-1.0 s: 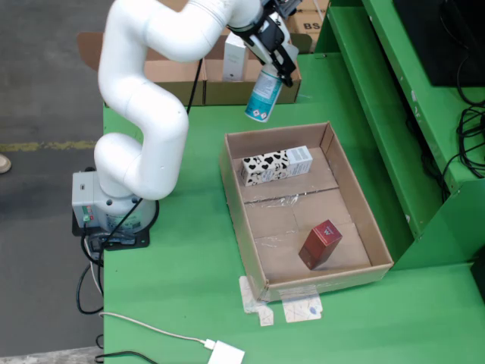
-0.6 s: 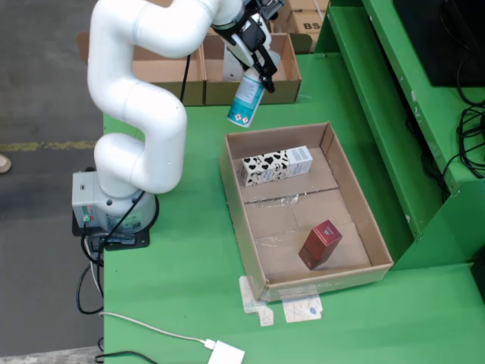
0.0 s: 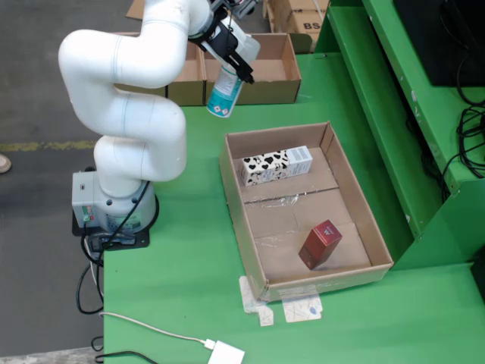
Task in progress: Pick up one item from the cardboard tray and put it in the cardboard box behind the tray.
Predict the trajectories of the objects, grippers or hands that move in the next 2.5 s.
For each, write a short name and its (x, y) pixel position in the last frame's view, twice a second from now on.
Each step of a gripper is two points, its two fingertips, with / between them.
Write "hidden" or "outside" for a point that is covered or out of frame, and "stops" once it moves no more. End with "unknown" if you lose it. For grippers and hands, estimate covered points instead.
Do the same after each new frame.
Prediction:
teal and white spray can: (226, 89) (205, 66) (184, 43) (166, 24) (152, 14) (144, 5)
black robot gripper: (251, 81)/(224, 70) (225, 54)/(197, 50) (198, 27)/(170, 30) (183, 11)/(154, 18) outside outside

